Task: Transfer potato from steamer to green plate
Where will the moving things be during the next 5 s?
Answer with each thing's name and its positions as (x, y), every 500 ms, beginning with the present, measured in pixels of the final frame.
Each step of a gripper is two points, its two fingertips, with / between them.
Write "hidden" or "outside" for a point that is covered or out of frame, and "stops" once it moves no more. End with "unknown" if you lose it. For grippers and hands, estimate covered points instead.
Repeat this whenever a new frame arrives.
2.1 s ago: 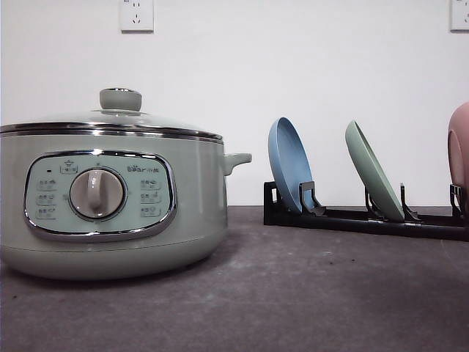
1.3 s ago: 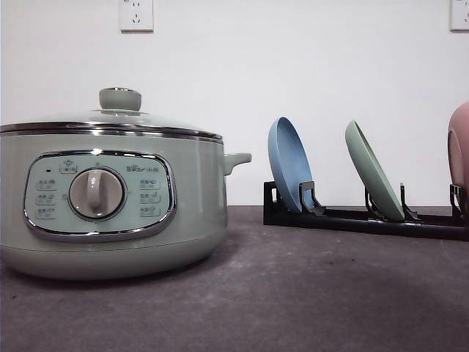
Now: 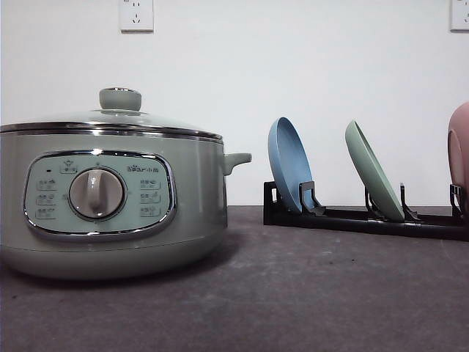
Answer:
green plate: (374, 172) (374, 172) (374, 172) (374, 172) (374, 172) (374, 172) (374, 172) (374, 172) (373, 170) (373, 142) (382, 60)
robot's right gripper: outside outside outside outside (360, 20)/(389, 39) (333, 86)/(360, 97) (333, 123)/(355, 130) (340, 130)/(348, 133) (341, 132)/(342, 132) (335, 103)/(336, 103) (341, 3)/(342, 4)

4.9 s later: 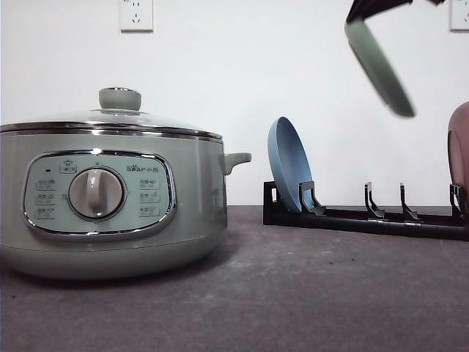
green plate: (380, 67) (393, 32) (394, 53) (379, 176) (371, 242) (366, 280) stops
robot's left gripper: outside outside outside outside outside outside outside outside outside outside (101, 40)/(138, 21)
robot's right gripper: (340, 20)/(341, 20) outside (343, 14)/(343, 15) (322, 149)/(322, 149) (299, 259)/(300, 258) (273, 312)/(294, 293) (248, 173)/(271, 170) outside outside outside outside

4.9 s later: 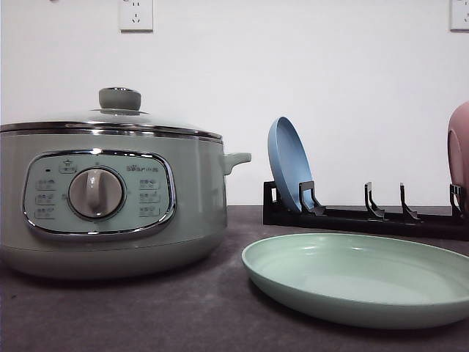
glass steamer lid: (113, 119) (113, 119) (113, 119) (113, 119) (112, 117) (90, 85) (25, 43) (18, 47) (13, 50) stops
robot's left gripper: (89, 18)/outside (131, 104)/(168, 93) (134, 136)/(171, 129) (141, 135)/(157, 132) (149, 132)/(149, 132) (126, 89)/(126, 89) (19, 39)/(19, 39) outside stops
robot's right gripper: outside outside outside outside outside outside outside outside outside/(174, 24) (94, 104)/(134, 121) (85, 168)/(127, 175)

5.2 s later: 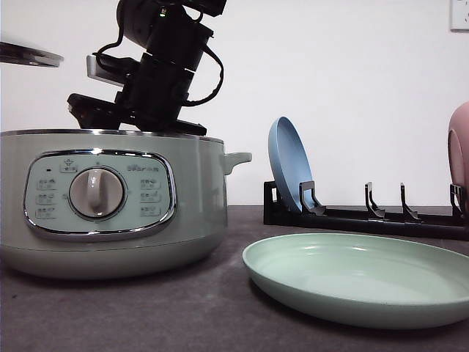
glass steamer lid: (13, 50) (13, 50) (14, 49) (19, 45) (32, 39) (48, 32) (56, 29) (58, 27) (76, 24) (101, 71) (108, 108)
orange-brown potato: hidden hidden (161, 39) (214, 19) (291, 52) (346, 148) (368, 213) (360, 251) stops
robot's left gripper: outside outside outside outside (35, 35)/(35, 35) (67, 31)/(67, 31) (75, 30)/(75, 30) (76, 30)/(76, 30) (99, 25)/(99, 25) (135, 76)/(135, 76) (145, 111)/(145, 111)
robot's right gripper: (88, 184)/(130, 189) (99, 196)/(119, 197) (115, 97)/(134, 103) outside (311, 10)/(327, 19) (341, 145)/(362, 154) (329, 231)/(353, 238) (314, 254)/(366, 269) (319, 130)/(370, 146) outside/(393, 17) outside/(405, 2)

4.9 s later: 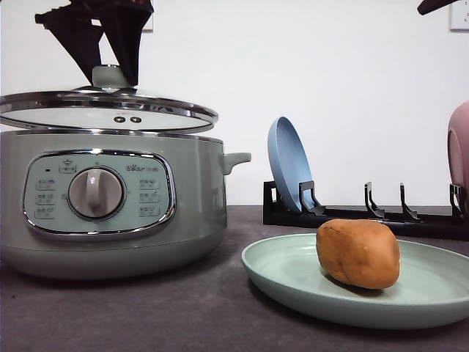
glass steamer lid: (108, 106) (111, 116) (112, 117) stops
robot's left gripper: (144, 109)/(144, 109) (149, 126)/(149, 126) (150, 129)/(150, 129) (146, 133)/(159, 131) (138, 100)/(166, 93) outside outside outside outside outside outside
robot's right gripper: outside/(404, 1) outside/(405, 2) outside/(407, 3) outside/(409, 4) outside/(411, 6) outside/(406, 23) outside/(411, 36) (391, 17)/(391, 17) stops

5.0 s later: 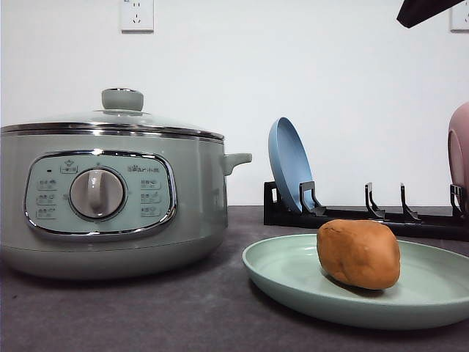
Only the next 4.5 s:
robot's right gripper: (390, 17)/(390, 17) (390, 17)/(390, 17) (390, 17)/(390, 17) (390, 17)/(390, 17) (390, 17)/(390, 17) (392, 16)/(392, 16) outside outside outside outside

